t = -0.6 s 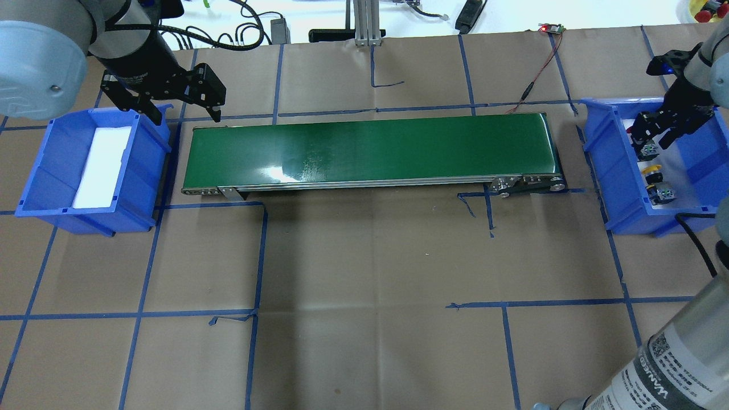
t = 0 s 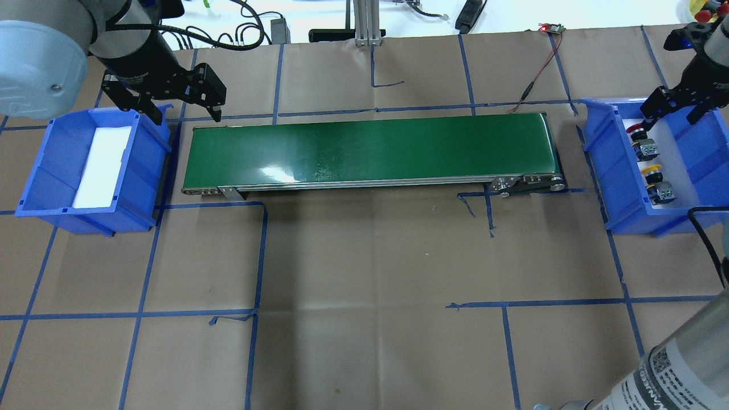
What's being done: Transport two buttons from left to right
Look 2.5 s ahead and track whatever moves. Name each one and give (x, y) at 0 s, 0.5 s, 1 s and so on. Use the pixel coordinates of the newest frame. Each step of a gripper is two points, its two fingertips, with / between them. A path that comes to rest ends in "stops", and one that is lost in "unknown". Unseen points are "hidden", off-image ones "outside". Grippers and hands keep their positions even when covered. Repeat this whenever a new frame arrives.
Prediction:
robot's right gripper: (647, 127)/(689, 122) (638, 87)/(690, 79) (532, 84)/(592, 81) (497, 141)/(561, 141) (495, 151)/(560, 151) (495, 154)/(559, 154)

